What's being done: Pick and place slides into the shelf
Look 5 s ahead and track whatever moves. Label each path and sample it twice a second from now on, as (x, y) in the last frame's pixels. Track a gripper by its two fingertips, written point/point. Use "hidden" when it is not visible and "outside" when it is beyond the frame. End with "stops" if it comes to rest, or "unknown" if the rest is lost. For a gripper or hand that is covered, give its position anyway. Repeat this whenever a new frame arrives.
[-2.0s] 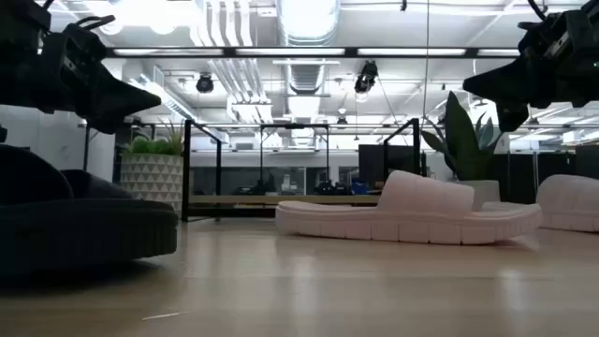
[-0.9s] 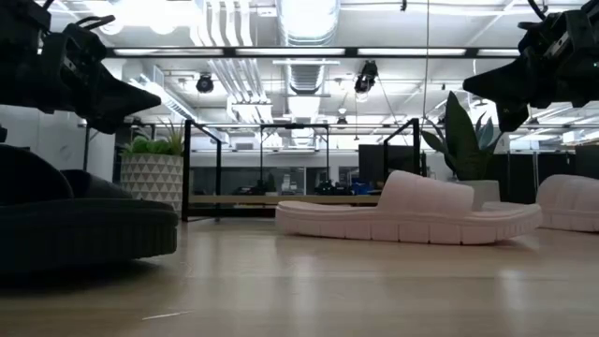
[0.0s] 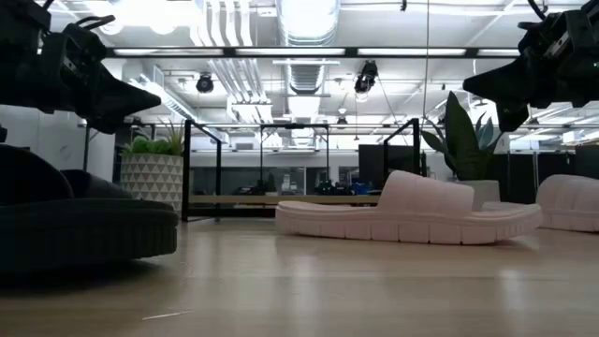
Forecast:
robot's left gripper: (156, 105)/(156, 105) (156, 105)/(156, 105) (156, 105)/(156, 105) (156, 105)/(156, 105) (156, 105)/(156, 105) (156, 105)/(156, 105) (156, 105)/(156, 105) (158, 89)/(158, 89) (155, 41)/(155, 41) (160, 33)/(160, 31) (168, 38)/(168, 34)
robot's right gripper: (464, 86)/(464, 86) (464, 86)/(464, 86) (464, 86)/(464, 86) (464, 86)/(464, 86) (464, 86)/(464, 86) (464, 86)/(464, 86) (464, 86)/(464, 86) (463, 79)/(463, 79) (470, 34)/(470, 34) outside/(472, 4) outside

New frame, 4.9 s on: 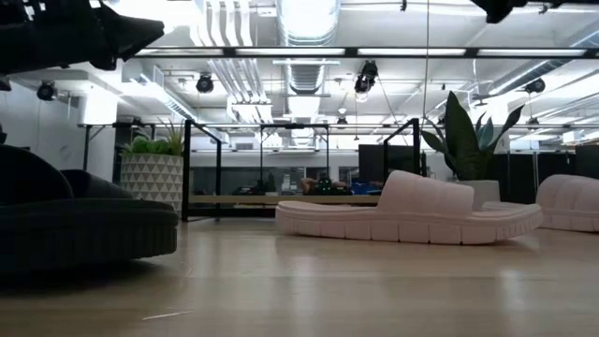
robot's left gripper: (166, 35)/(167, 31) (170, 41)/(171, 38) (172, 46)/(173, 43) (170, 40)/(171, 36) stops
robot's right gripper: outside outside/(425, 13) (439, 51)/(438, 58) (478, 66)/(479, 81) (486, 86)/(487, 98) (495, 117)/(493, 121) (491, 137)/(488, 135) (586, 145)/(575, 147) outside outside outside

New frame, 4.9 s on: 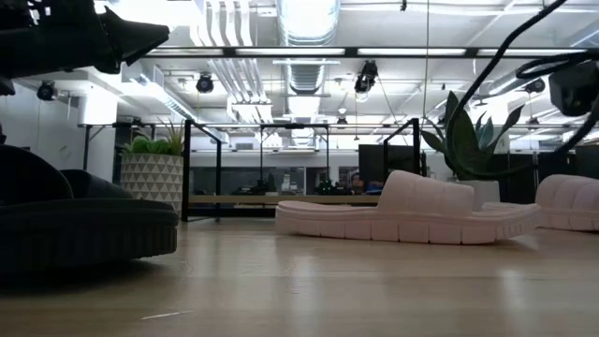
pink slide sandal: (588, 206) (587, 206) (586, 207) (586, 207) (585, 207) (574, 200) (560, 191) (508, 141) (431, 75) (363, 60) (343, 81)
robot's right gripper: outside outside outside/(594, 178) outside outside outside (592, 189)/(592, 188) (536, 129)/(536, 128) (457, 52)/(457, 52) (385, 45)/(385, 45) (363, 66)/(363, 66)

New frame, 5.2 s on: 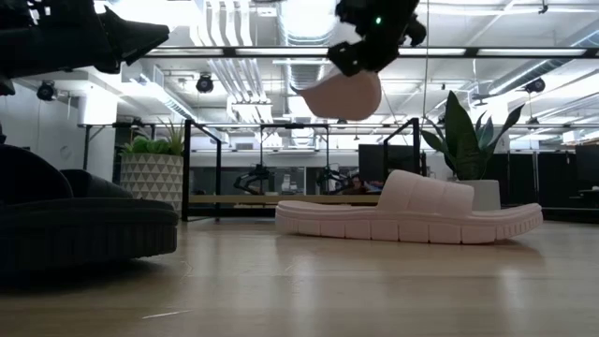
pink slide sandal: (339, 93) (336, 134) (353, 160) (361, 166) (366, 173) (369, 179) stops
robot's left gripper: (170, 39)/(171, 35) (170, 39)/(171, 35) (170, 39)/(171, 35) (170, 40)/(171, 36) (170, 40)/(171, 36) (170, 40)/(171, 36) (170, 40)/(171, 36) (170, 40)/(171, 36) (171, 41)/(172, 38) (177, 51)/(177, 48) (177, 52)/(178, 49)
robot's right gripper: (362, 81)/(362, 81) (352, 115)/(352, 114) (366, 139)/(366, 139) (371, 145)/(371, 144) (377, 153)/(377, 153) (381, 168)/(382, 166) (371, 167)/(373, 154) (362, 149)/(364, 140) (347, 59)/(350, 56) (382, 99)/(381, 95) (369, 148)/(367, 137)

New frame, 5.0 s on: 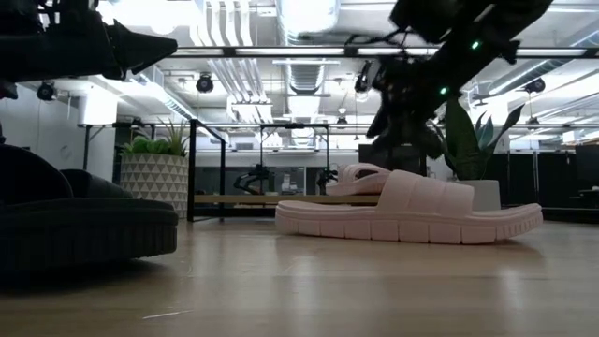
pink slide sandal: (369, 181) (369, 181) (369, 181) (369, 181) (369, 181) (369, 181) (366, 176) (364, 153) (379, 167) (385, 175) (385, 178)
robot's right gripper: (369, 148)/(367, 137) (359, 162)/(358, 150) (365, 169)/(364, 159) (373, 175)/(370, 165) (372, 176)/(369, 166) (369, 175)/(367, 167) (372, 163)/(372, 163) (365, 131)/(365, 131) (381, 147)/(381, 146) (384, 156)/(384, 155) (380, 166)/(382, 157)

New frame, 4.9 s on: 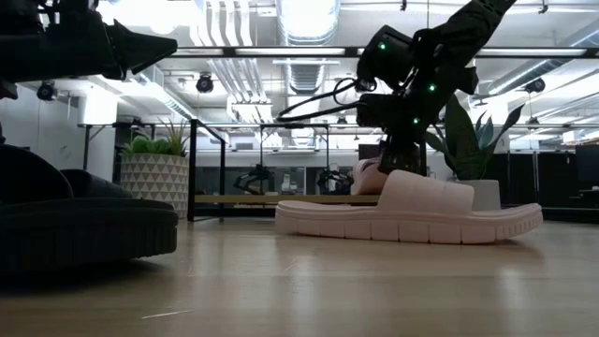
pink slide sandal: (410, 213) (410, 213) (410, 213) (410, 213) (410, 213) (410, 213) (410, 213) (410, 213) (410, 213) (409, 214) (396, 212)
robot's left gripper: (177, 52)/(178, 49) (177, 52)/(178, 49) (177, 52)/(178, 49) (177, 52)/(178, 50) (180, 56)/(180, 54) (185, 67)/(185, 66) (187, 60)/(187, 56) (190, 68)/(191, 64) (193, 75)/(193, 72) stops
robot's right gripper: (380, 164)/(382, 158) (378, 170)/(380, 157) (377, 171)/(378, 160) (385, 139)/(386, 132) (424, 63)/(421, 64) (491, 114)/(480, 107) (495, 184)/(483, 169) (478, 193)/(469, 175) (471, 193)/(456, 169) (465, 205)/(445, 172) (432, 196)/(418, 168)

